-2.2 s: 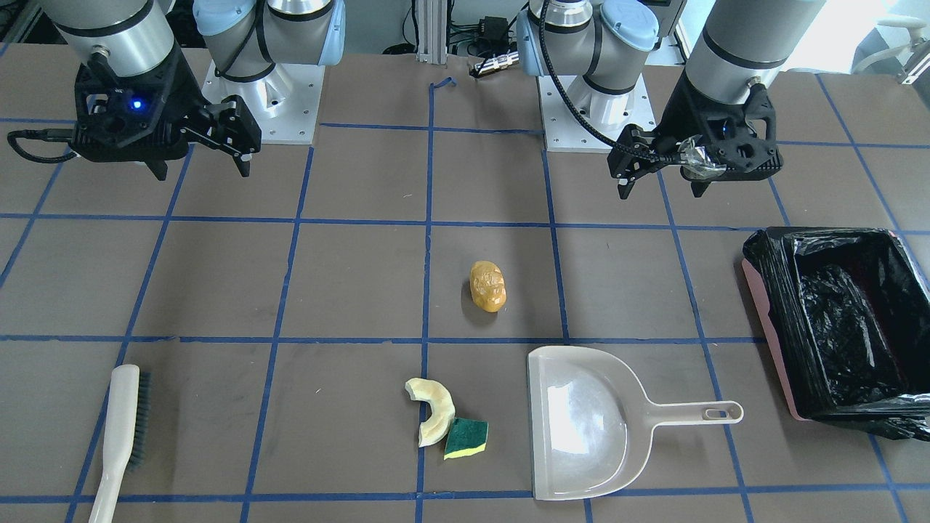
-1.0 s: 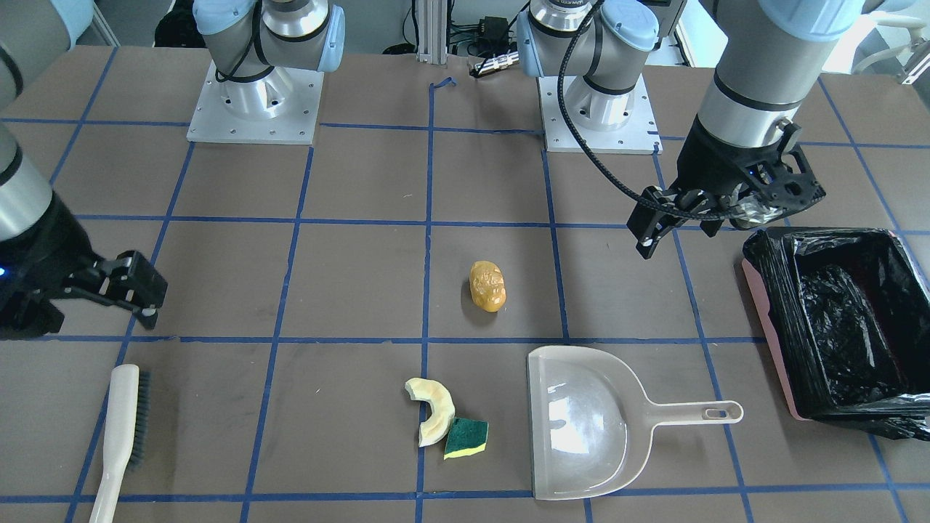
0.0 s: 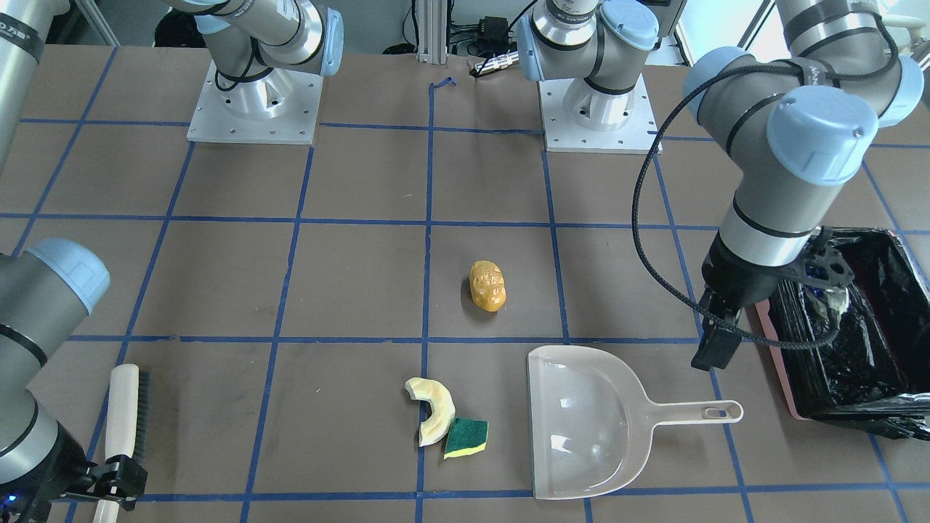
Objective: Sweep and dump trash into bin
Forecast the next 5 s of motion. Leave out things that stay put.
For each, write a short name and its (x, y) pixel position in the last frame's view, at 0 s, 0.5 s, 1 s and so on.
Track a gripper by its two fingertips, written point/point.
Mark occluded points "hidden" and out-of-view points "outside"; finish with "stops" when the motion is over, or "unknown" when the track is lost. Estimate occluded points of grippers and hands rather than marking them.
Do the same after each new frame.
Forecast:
white hand brush: (121, 433) (121, 433) (121, 433) (121, 433) (120, 433) (117, 434) (115, 434) (141, 433) (172, 432) (223, 433) (311, 439)
beige dustpan: (602, 420) (602, 420) (602, 420) (602, 420) (604, 420) (611, 419) (618, 418) (606, 420) (590, 423) (579, 424) (576, 424)
robot's left gripper: (703, 309)/(698, 362) (696, 372)/(697, 429) (687, 388)/(688, 444) (697, 399)/(700, 456) (696, 408)/(700, 465) (695, 426)/(697, 452) (711, 423)/(712, 444) (704, 419)/(706, 440) (675, 412)/(679, 433) (668, 407)/(672, 427) (664, 407)/(669, 427)
robot's right gripper: (130, 503)/(51, 513) (142, 520)/outside outside outside outside outside outside outside outside outside outside

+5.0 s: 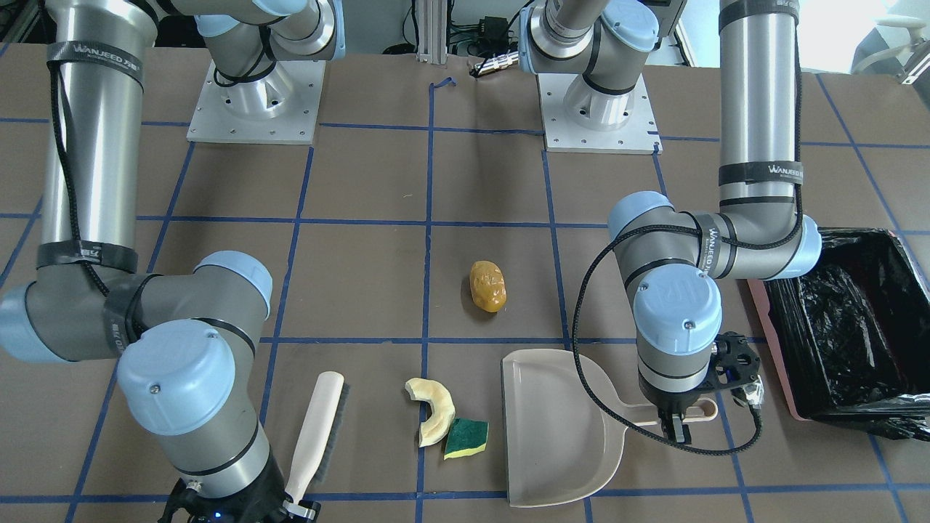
white hand brush: (315, 439) (347, 432) (379, 426) (417, 427) (461, 437) (499, 435) (532, 422) (493, 389) (444, 352) (414, 325) (422, 314)
beige dustpan: (575, 424) (574, 424) (573, 424) (573, 424) (573, 424) (573, 424) (575, 423) (574, 418) (573, 412) (573, 395) (574, 356)
pale yellow curved peel: (433, 410) (433, 410) (433, 410) (453, 415) (494, 427) (532, 427) (569, 417) (572, 411) (569, 406) (567, 389) (567, 351)
green and yellow sponge: (465, 437) (465, 437) (465, 437) (479, 448) (507, 470) (532, 476) (553, 468) (553, 461) (548, 456) (545, 437) (547, 396)
robot's left gripper: (664, 407)/(669, 427) (663, 407)/(667, 428) (662, 408)/(666, 428) (662, 408)/(666, 428) (662, 408)/(667, 428) (663, 408)/(667, 428) (664, 407)/(668, 428) (663, 407)/(667, 428) (658, 404)/(662, 425) (677, 391)/(681, 411) (685, 341)/(688, 359)
robot's right gripper: outside outside (368, 517)/(350, 514) outside outside outside (517, 511)/(500, 504) (492, 493)/(474, 488) (433, 450)/(414, 446) (391, 391)/(373, 388) (396, 351)/(379, 347)

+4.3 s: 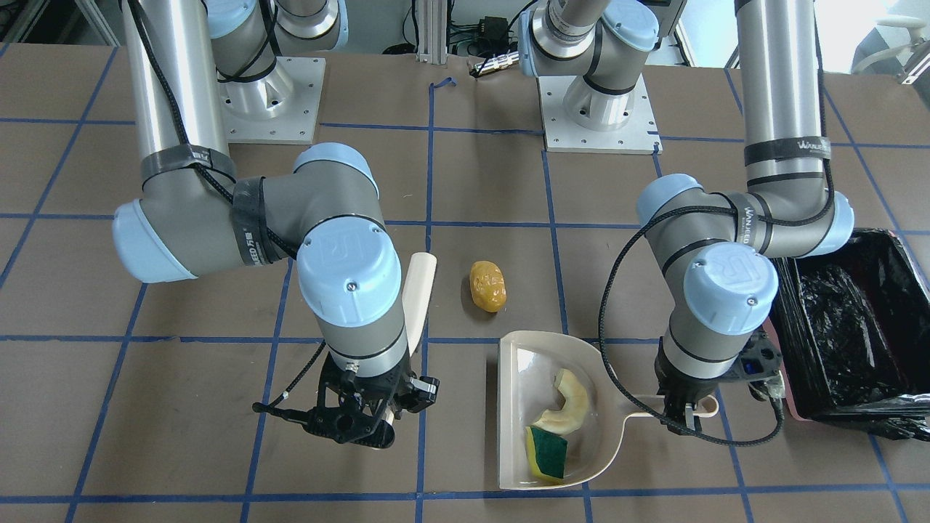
white hand brush: (411, 328) (419, 318) (427, 308) (436, 300) (449, 303) (468, 308) (500, 318) (531, 328) (513, 320) (495, 313) (456, 313)
beige dustpan: (573, 408) (574, 369) (575, 330) (576, 300) (577, 306) (578, 310) stops
orange-brown potato: (488, 286) (488, 286) (488, 286) (489, 286) (490, 286) (500, 290) (534, 303) (568, 317) (563, 318) stops
pale yellow curved peel: (567, 402) (567, 364) (568, 326) (569, 297) (571, 302) (574, 306) (581, 310) (587, 314) stops
green and yellow sponge: (545, 452) (546, 411) (548, 370) (550, 338) (555, 343) (559, 348) (560, 351) (562, 355) stops
robot's left gripper: (663, 400)/(667, 420) (688, 358)/(691, 377) (674, 311)/(676, 329) (653, 291)/(656, 307) (656, 291)/(660, 306) (653, 293)/(658, 308) (653, 293)/(658, 309) (653, 293)/(658, 309) (652, 294)/(657, 309) stops
robot's right gripper: (400, 411)/(382, 407) (387, 360)/(371, 356) (413, 353)/(396, 350) (430, 360)/(414, 357) (442, 363)/(426, 361) (455, 365)/(440, 362) (490, 384)/(474, 380) (517, 389)/(501, 384) (514, 383)/(498, 378) (502, 370)/(486, 366) (453, 376)/(436, 373)

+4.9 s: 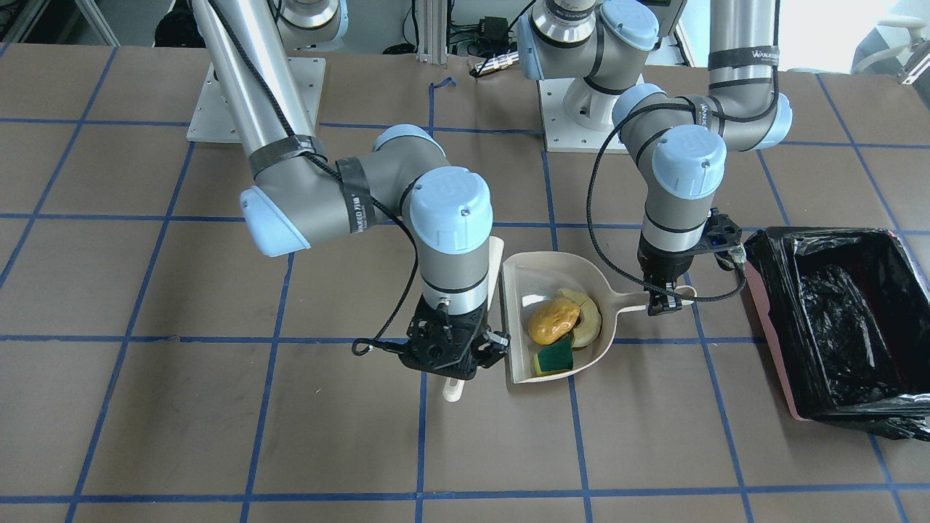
white hand brush: (481, 307) (372, 335) (262, 363) (170, 389) (103, 410) (102, 419) (101, 426) (105, 424) (109, 423) stops
beige dustpan: (571, 314) (605, 318) (638, 322) (720, 313) (844, 292) (890, 281) (929, 273) (929, 284) (929, 294) (929, 301) (929, 305)
orange-brown potato: (554, 321) (588, 325) (622, 328) (702, 317) (822, 291) (868, 281) (901, 272) (859, 276) (818, 279) (802, 284) (801, 289)
pale yellow curved peel: (581, 317) (616, 321) (651, 326) (733, 319) (858, 301) (897, 289) (929, 280) (925, 287) (920, 294) (882, 302) (824, 312)
green and yellow sponge: (552, 357) (588, 365) (623, 374) (705, 364) (829, 337) (873, 323) (908, 312) (896, 319) (885, 327) hidden hidden
robot's left gripper: (649, 297)/(654, 313) (645, 295)/(649, 311) (700, 307)/(706, 326) (815, 316)/(826, 335) outside outside outside outside outside outside outside
robot's right gripper: (471, 371)/(454, 368) (382, 399)/(364, 397) (259, 437)/(240, 436) (144, 477)/(124, 476) (83, 496)/(63, 496) (76, 507)/(55, 508) (75, 515)/(55, 516) (80, 515)/(60, 515) (86, 514)/(66, 514) (89, 512)/(68, 513) (101, 508)/(58, 510)

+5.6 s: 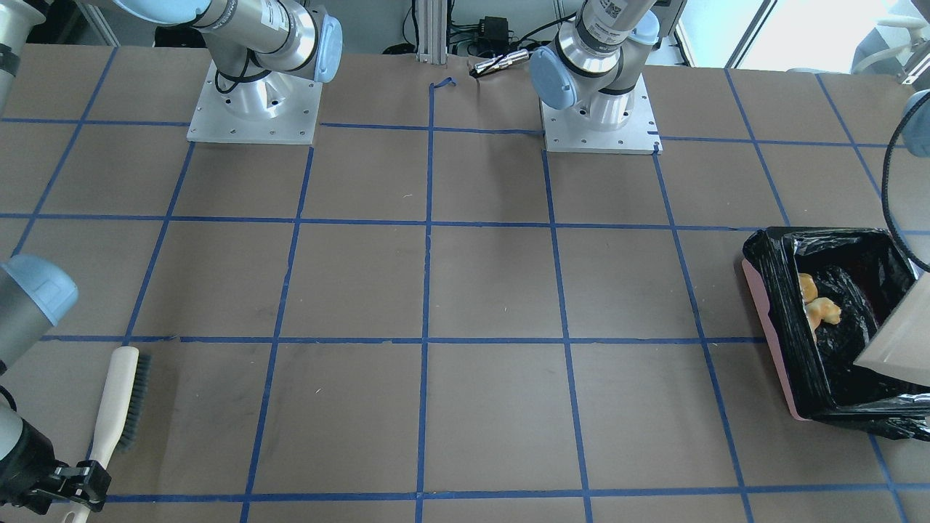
beige dustpan: (929, 323) (870, 348) (758, 368) (681, 386) (641, 404) (601, 422) (594, 420) stops
robot's left gripper: outside outside (864, 377)/(869, 399) (778, 378)/(785, 399) (707, 397)/(714, 418) (688, 404)/(694, 425) (679, 404)/(684, 425) (677, 405)/(681, 425) (676, 404)/(681, 424) (675, 391)/(684, 433) (680, 378)/(666, 433)
robot's right gripper: (100, 506)/(49, 508) (88, 507)/(38, 508) (83, 508)/(32, 508) (94, 475)/(38, 477) (153, 387)/(92, 393) (231, 271)/(169, 280) (231, 216)/(170, 225) (238, 198)/(176, 207) (250, 192)/(175, 203) (244, 193)/(165, 201) (238, 193)/(159, 194)

